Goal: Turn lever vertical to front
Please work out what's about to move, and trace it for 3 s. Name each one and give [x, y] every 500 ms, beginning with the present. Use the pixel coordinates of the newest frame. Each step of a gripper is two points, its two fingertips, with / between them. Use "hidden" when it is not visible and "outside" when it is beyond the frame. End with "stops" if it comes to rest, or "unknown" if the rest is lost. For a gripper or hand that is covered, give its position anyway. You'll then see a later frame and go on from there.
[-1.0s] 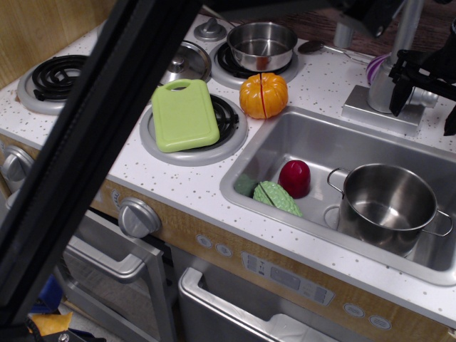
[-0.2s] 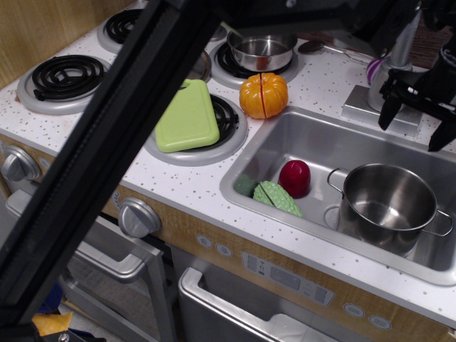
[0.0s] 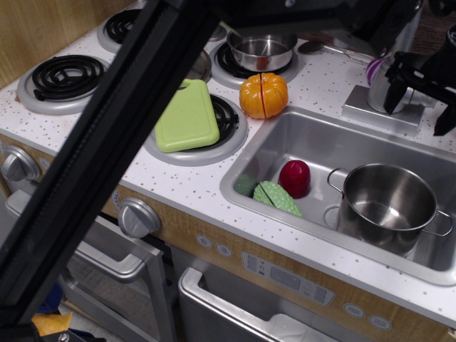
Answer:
silver faucet lever: [435, 83] [435, 83] [435, 83] [436, 83] [436, 83] [430, 95] [424, 113]
black robot gripper: [388, 113]/[437, 135] [400, 85]/[448, 107] [412, 76]/[455, 98] [418, 74]/[453, 91] [425, 72]/[450, 84] [413, 100]/[440, 111] [407, 122]/[432, 130]

